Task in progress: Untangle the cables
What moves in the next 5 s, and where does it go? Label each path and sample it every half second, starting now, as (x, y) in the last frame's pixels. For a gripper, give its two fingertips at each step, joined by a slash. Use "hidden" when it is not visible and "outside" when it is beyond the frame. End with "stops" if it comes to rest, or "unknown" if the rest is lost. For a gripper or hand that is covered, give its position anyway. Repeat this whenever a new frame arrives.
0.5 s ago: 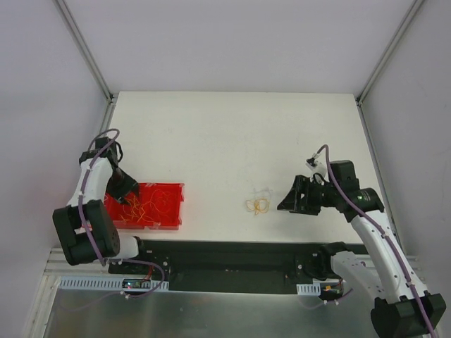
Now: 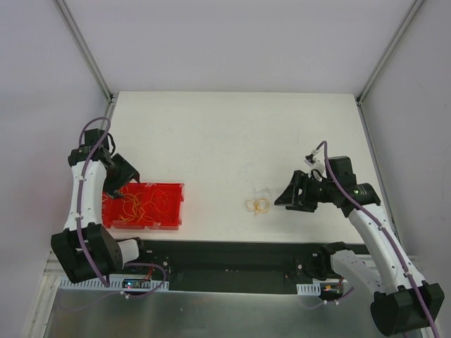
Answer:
yellow cable: (260, 206) (260, 206) (260, 206) (260, 206) (260, 206) (260, 203) (269, 196) (258, 172) (204, 146) (142, 181) (129, 209)
white cable: (259, 199) (259, 199) (259, 199) (259, 199) (261, 199) (261, 205) (269, 214) (285, 207) (301, 206) (296, 214) (290, 215)
robot's left gripper: (125, 195)/(138, 182) (179, 180)/(197, 172) (250, 198)/(266, 198) (260, 207)/(272, 208) (257, 211)/(260, 212) (259, 205)/(260, 205) (270, 200)/(270, 200) (253, 168)/(254, 169) (177, 143)/(178, 143) (125, 177)/(126, 176) (131, 208)/(132, 207)
robot's right gripper: (276, 202)/(286, 206) (274, 212)/(285, 217) (271, 214)/(281, 221) (279, 207)/(290, 211) (282, 208)/(292, 212) (275, 202)/(285, 209) (260, 199)/(266, 206) (277, 198)/(277, 198) (291, 203)/(291, 203) (286, 207)/(287, 208) (281, 209)/(282, 209)

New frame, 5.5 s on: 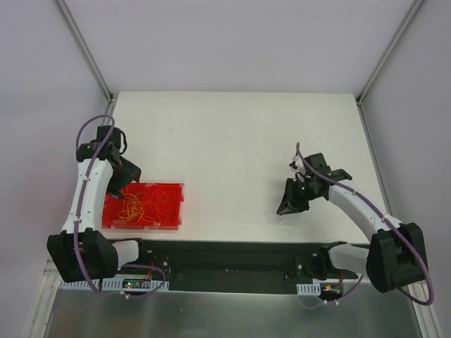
white cable: (288, 219) (262, 224) (263, 219) (275, 224) (272, 212) (267, 200) (263, 196) (245, 191) (171, 185) (102, 194) (101, 199)
robot's left gripper: (124, 196)/(136, 182) (171, 177)/(192, 166) (238, 198)/(262, 204) (250, 219)/(265, 228) (250, 206)/(251, 207) (238, 192)/(251, 199) (246, 186)/(269, 192) (252, 193)/(253, 193) (149, 156)/(150, 156) (95, 196)/(96, 196) (81, 200)/(96, 182)
robot's right gripper: (277, 212)/(279, 213) (261, 212)/(268, 212) (286, 201)/(299, 204) (308, 200)/(322, 203) (304, 199)/(319, 200) (304, 199)/(318, 200) (305, 200)/(320, 201) (308, 202)/(323, 203) (302, 201)/(316, 202) (296, 201)/(310, 201) (297, 201)/(311, 202)

